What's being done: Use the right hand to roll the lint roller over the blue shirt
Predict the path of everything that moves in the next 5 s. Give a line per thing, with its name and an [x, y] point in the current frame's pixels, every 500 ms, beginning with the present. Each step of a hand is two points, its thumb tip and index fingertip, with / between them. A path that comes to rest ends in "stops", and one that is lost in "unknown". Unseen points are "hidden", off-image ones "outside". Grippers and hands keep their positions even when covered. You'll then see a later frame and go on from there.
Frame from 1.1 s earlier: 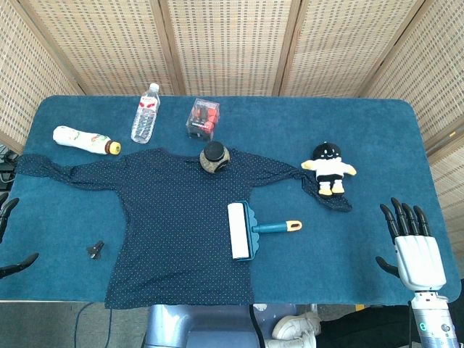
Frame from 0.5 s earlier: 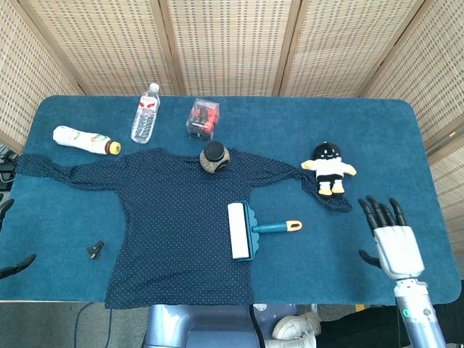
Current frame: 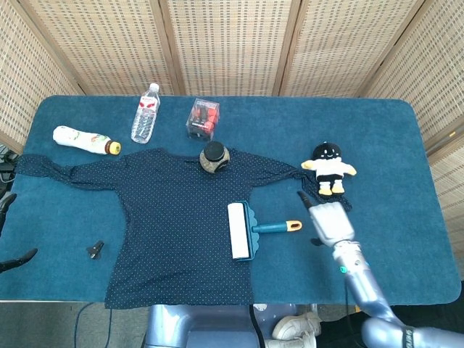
teal lint roller: [252, 230] [252, 230] [252, 230] [250, 227] [241, 224] [218, 220] [195, 221] [210, 215] [232, 205] [221, 213] [196, 230]
left robot hand: [37, 249]/[16, 194] [37, 247]/[16, 192] [34, 246]/[12, 191] [34, 246]/[13, 191] [34, 246]/[13, 190] [32, 244]/[10, 188] [31, 240]/[9, 185] stops
right robot hand: [312, 241]/[299, 192] [273, 241]/[260, 207] [272, 236]/[263, 212] [271, 233]/[263, 212] [261, 228]/[253, 208] [235, 217]/[225, 203] [214, 209]/[196, 205] [231, 202]/[210, 203] [257, 190]/[233, 196] [246, 198]/[221, 205] [220, 213]/[195, 222]

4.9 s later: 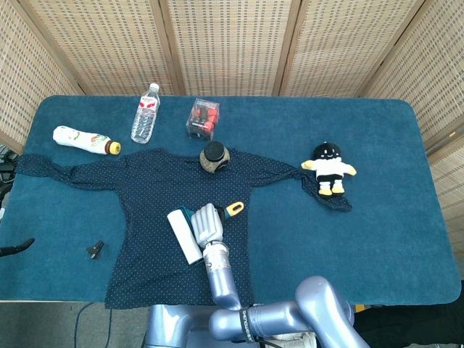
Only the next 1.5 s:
teal lint roller: [197, 229] [207, 222] [238, 207] [251, 203]
right robot hand: [221, 212]/[196, 221] [231, 207]/[207, 215] [263, 194]/[239, 199] [279, 191]/[253, 194]

